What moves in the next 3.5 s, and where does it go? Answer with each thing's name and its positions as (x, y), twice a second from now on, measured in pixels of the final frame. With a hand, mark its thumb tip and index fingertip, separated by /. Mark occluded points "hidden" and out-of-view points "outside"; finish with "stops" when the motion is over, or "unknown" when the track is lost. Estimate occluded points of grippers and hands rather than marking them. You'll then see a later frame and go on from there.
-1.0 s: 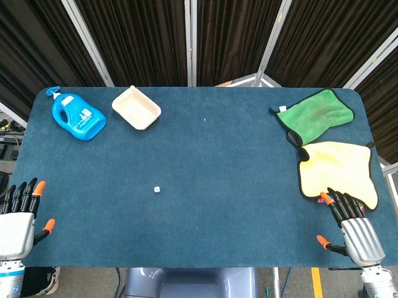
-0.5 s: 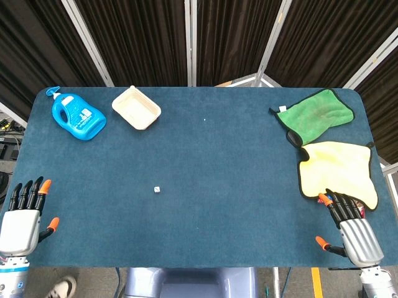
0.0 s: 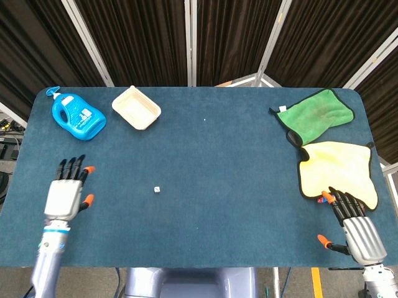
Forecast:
small white die: (157, 189) (157, 189) (157, 189) (158, 189) (158, 187) (160, 181) (168, 177) (199, 174)
left robot hand: (92, 195)/(95, 168) (137, 189)/(139, 173) (154, 191)/(156, 178) (158, 192)/(159, 183) (159, 190)/(161, 183) (157, 183)/(160, 174) (154, 175)/(160, 152) (121, 184)/(124, 153)

